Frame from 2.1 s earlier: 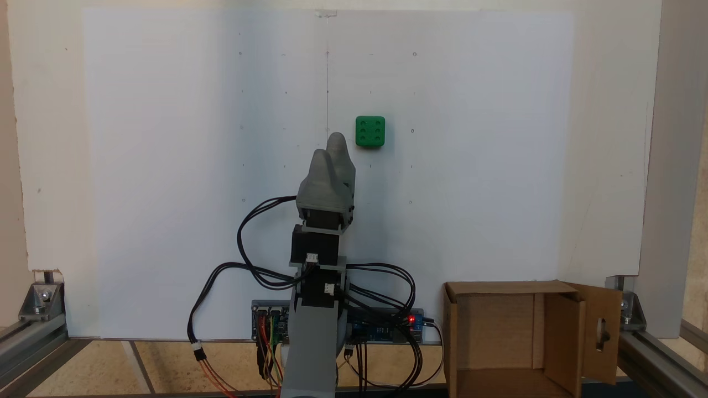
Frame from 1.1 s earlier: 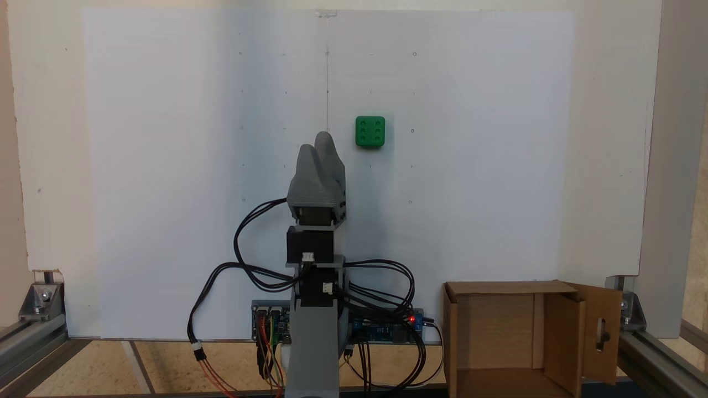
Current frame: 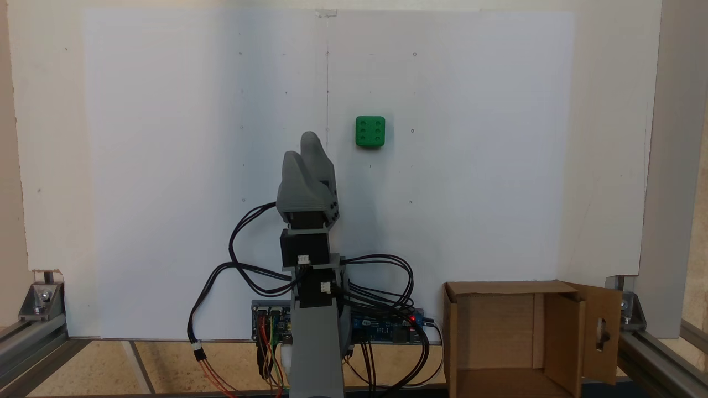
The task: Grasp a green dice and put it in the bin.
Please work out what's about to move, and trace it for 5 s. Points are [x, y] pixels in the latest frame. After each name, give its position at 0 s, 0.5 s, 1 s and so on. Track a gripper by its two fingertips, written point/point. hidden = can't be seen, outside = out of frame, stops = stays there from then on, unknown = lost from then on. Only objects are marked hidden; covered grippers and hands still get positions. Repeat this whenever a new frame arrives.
gripper: [287, 160]/[301, 145] [284, 121]/[300, 121] [325, 95]/[331, 121] [352, 141]/[344, 181] [375, 137]/[360, 180] [389, 112]/[372, 157] [377, 106]/[371, 154] [369, 107]/[366, 154] [368, 101]/[365, 147] [369, 96]/[366, 141] [371, 88]/[369, 132]

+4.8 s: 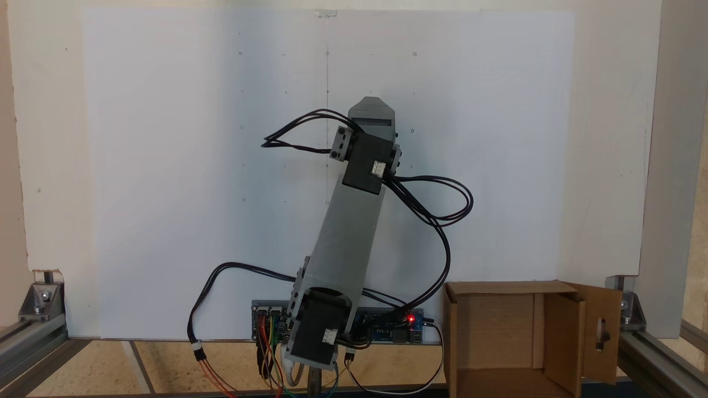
gripper: [371, 90]/[368, 134] [370, 91]/[368, 134] [369, 92]/[367, 135] [368, 92]/[366, 135] [370, 91]/[369, 133] [376, 89]/[374, 131] [375, 97]/[373, 131] [375, 101]/[374, 122] [378, 110]/[374, 134] [431, 170]/[417, 190] [562, 359]/[534, 358]

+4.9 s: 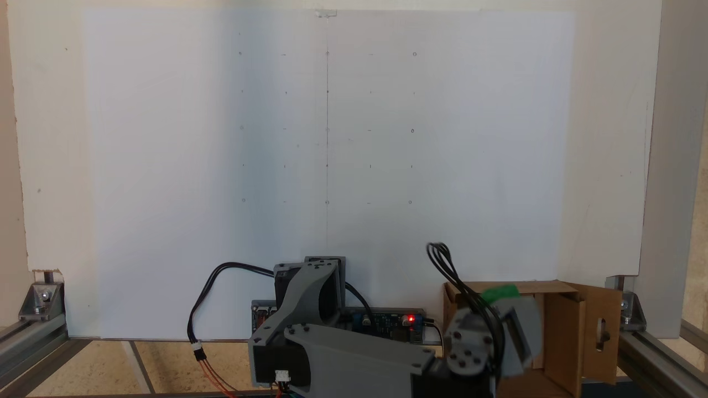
green dice: [503, 304] [520, 353] [528, 334] [518, 334] [509, 335] stops
gripper: [551, 313]/[524, 317] [558, 361]/[534, 360] [583, 361]/[538, 360] [684, 271]/[619, 261] [405, 69]/[389, 103] [328, 99]/[327, 131] [335, 86]/[335, 100] [332, 113]/[334, 107] [330, 155]/[333, 138] [330, 162]/[333, 145] [330, 164]/[333, 147]

